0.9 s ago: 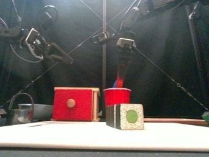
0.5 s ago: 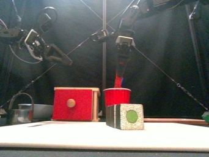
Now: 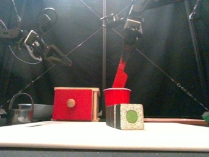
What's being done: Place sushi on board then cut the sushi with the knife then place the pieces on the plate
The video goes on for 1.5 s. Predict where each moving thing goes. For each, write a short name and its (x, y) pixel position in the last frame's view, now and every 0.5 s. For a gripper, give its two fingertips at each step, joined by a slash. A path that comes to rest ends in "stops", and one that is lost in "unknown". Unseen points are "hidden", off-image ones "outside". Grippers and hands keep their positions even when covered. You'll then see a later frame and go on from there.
red plastic knife: (120, 75) (116, 50) (115, 58) (116, 60)
robot's left gripper: (64, 59)/(64, 59) (65, 59)/(64, 55) (80, 61)/(77, 53) (95, 72)/(94, 67)
robot's right gripper: (123, 51)/(123, 52) (133, 35)/(133, 37) (136, 44)/(135, 46) (136, 44)/(135, 47)

